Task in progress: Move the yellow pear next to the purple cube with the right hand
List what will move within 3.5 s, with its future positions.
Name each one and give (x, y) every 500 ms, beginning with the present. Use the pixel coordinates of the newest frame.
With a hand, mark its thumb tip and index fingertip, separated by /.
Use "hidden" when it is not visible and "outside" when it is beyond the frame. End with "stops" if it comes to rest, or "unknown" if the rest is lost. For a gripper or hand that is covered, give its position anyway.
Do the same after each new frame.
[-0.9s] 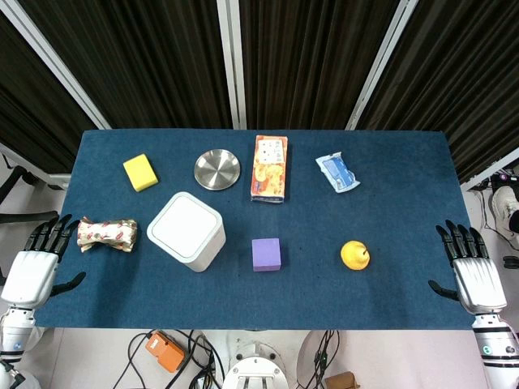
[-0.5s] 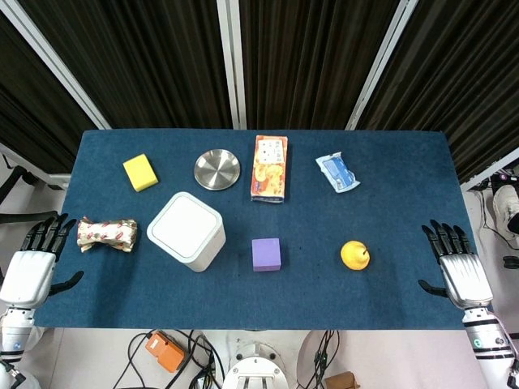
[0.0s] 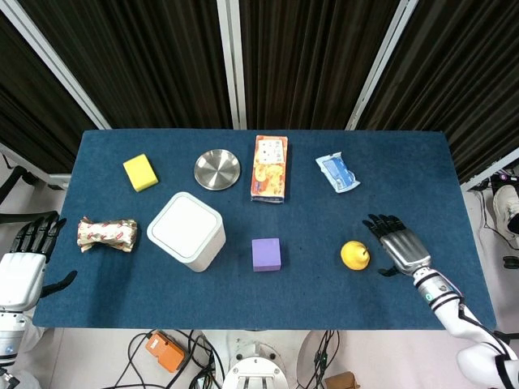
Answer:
yellow pear: (355, 255) (350, 254) (343, 246) (314, 269) (291, 294) (278, 300) stops
right robot hand: (379, 271)/(363, 221) (362, 268)/(351, 237) (355, 259)/(344, 228) (328, 277)/(310, 249) (306, 298)/(282, 275) (291, 302)/(265, 281) (292, 299)/(257, 272) (314, 294)/(281, 263)

